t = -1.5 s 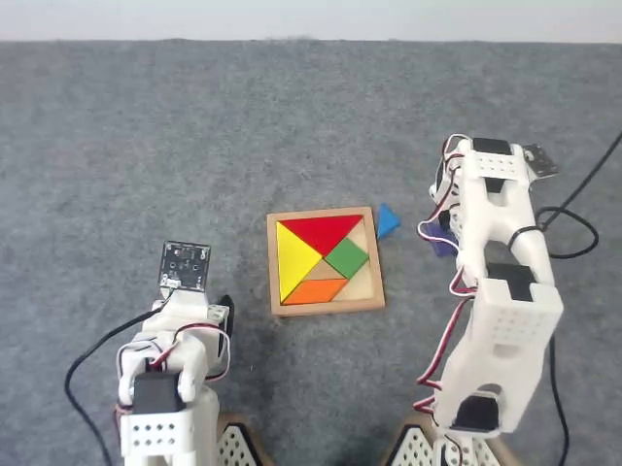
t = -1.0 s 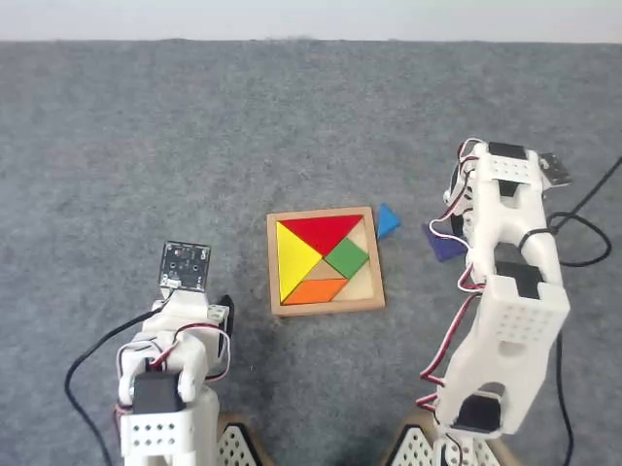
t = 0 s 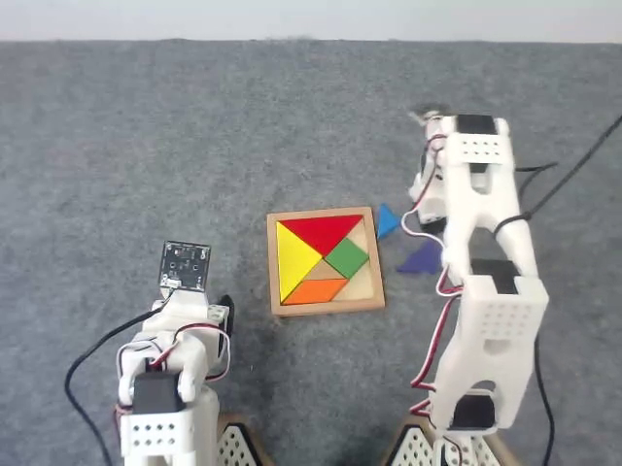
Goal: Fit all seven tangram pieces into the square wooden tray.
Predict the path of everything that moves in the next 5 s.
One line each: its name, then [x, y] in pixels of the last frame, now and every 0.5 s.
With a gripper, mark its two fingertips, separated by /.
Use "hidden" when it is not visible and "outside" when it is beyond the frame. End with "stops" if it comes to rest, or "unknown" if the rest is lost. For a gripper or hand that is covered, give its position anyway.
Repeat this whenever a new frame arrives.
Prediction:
right gripper: [432, 232]/[464, 229] [429, 243]/[457, 246] [426, 254]/[450, 263] [423, 257]/[448, 265] [419, 259]/[447, 264] [415, 259]/[445, 259] [412, 258]/[442, 253] [410, 257]/[439, 248] [409, 255]/[437, 248] stops

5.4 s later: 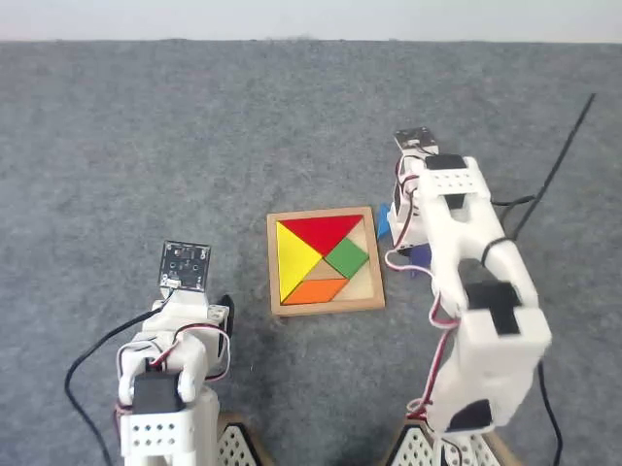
purple triangle: [422, 258] [370, 275] [357, 277] [355, 279] [357, 284] stops
small blue triangle: [387, 221] hidden hidden hidden hidden [387, 221] [387, 222] [387, 224] [387, 229] [358, 236] [363, 234]
right gripper: [408, 253]/[433, 249] [359, 269]/[382, 264] [351, 264]/[373, 268] [349, 265]/[371, 271] [356, 259]/[384, 263] [388, 225]/[418, 225] [377, 215]/[407, 213] [374, 219]/[402, 217] [379, 224]/[397, 221] [349, 231]/[366, 225] [354, 229]/[372, 224]

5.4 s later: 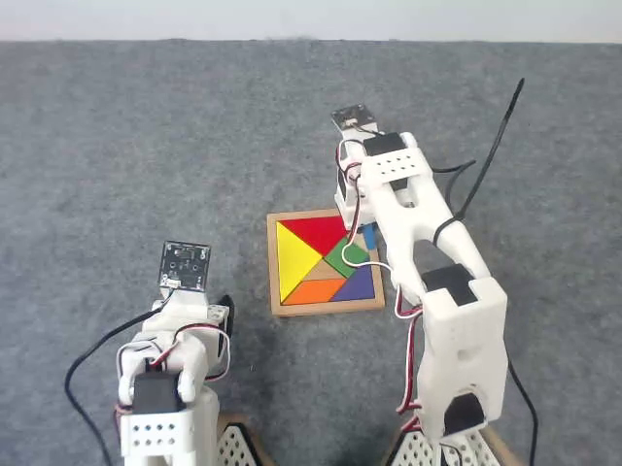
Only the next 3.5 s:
right gripper: [359, 228]/[376, 222] [360, 230]/[378, 224] [343, 237]/[360, 230] [358, 241]/[374, 234] [381, 244]/[396, 238] [422, 270]/[433, 268] [430, 260]/[438, 260] [429, 266]/[437, 265]

